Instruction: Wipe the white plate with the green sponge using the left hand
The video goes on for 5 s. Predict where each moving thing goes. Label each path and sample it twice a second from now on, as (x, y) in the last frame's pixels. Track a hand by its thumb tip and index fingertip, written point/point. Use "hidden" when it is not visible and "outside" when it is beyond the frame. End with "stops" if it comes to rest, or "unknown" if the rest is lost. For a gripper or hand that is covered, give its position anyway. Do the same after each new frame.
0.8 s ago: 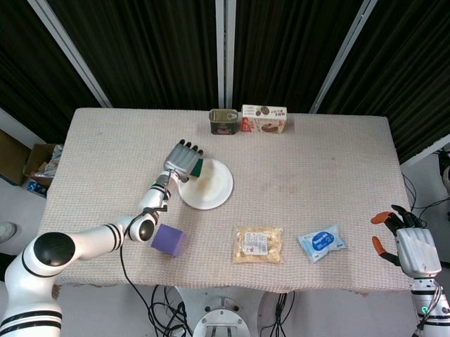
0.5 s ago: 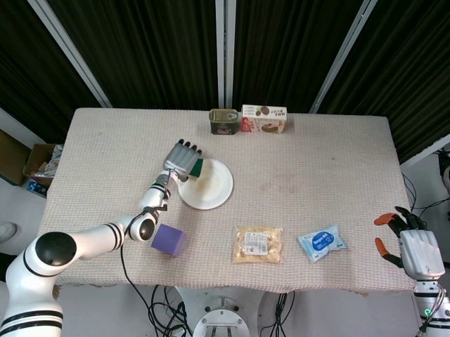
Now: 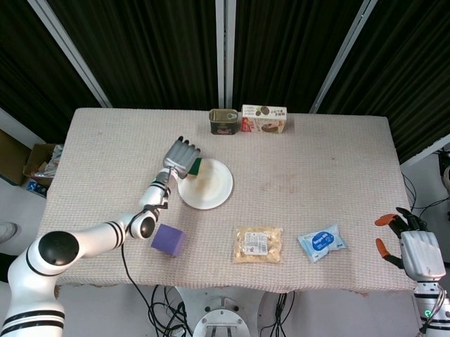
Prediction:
green and yellow sponge: (187, 164) (188, 166) (195, 172) (201, 177) (193, 177) (191, 181) (193, 178) (191, 179) (188, 182) (193, 186) (199, 182)
left robot hand: (188, 175)/(199, 151) (191, 175)/(201, 157) (199, 180)/(210, 165) (205, 185)/(219, 171) (197, 185)/(210, 170) (195, 188)/(208, 175) (197, 185)/(209, 170) (195, 187)/(207, 171) (193, 190)/(205, 175) (198, 193)/(210, 180) (204, 189)/(217, 175)

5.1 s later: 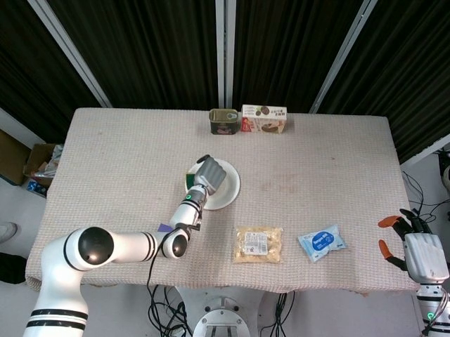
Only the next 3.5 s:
green and yellow sponge: (200, 181) (204, 178) (205, 175) (198, 174) (174, 170) (159, 171) stops
left robot hand: (205, 188)/(218, 174) (209, 185)/(222, 171) (210, 182)/(223, 169) (203, 181)/(214, 166) (178, 180)/(187, 162) (161, 180)/(169, 149) (119, 193)/(120, 152) (78, 204)/(72, 162)

